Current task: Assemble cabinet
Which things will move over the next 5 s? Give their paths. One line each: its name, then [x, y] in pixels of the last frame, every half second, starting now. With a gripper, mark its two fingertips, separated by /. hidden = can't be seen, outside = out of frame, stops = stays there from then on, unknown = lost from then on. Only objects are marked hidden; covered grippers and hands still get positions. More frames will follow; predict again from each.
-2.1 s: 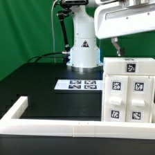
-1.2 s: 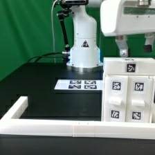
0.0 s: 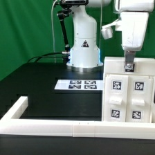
gripper: [129, 68]/[127, 64] [126, 68]/[128, 64] [121, 68]/[134, 65] [117, 67]/[137, 66] [117, 67]/[141, 67] [119, 66]/[142, 67] [122, 68]/[142, 69] [126, 67]/[138, 69] [125, 60]/[143, 60] [126, 55]/[146, 53] [121, 53]/outside

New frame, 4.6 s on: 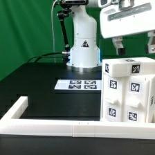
white cabinet top block: [131, 67] [131, 67] [131, 67] [131, 67] [131, 67] [131, 67] [131, 67] [130, 67] [126, 66] stops
white cabinet body with doors: [129, 99] [129, 99] [129, 99] [129, 99] [129, 99] [129, 99] [129, 99] [128, 99] [125, 99] stops
gripper: [125, 55]/[146, 53] [120, 54]/[154, 51] [119, 55]/[152, 52] [122, 54]/[142, 52] [124, 53]/[134, 53] [135, 60]/[128, 57] [138, 70]/[126, 65] [135, 69]/[127, 66] [126, 68]/[127, 65] [120, 68]/[130, 66] [117, 67]/[132, 65]

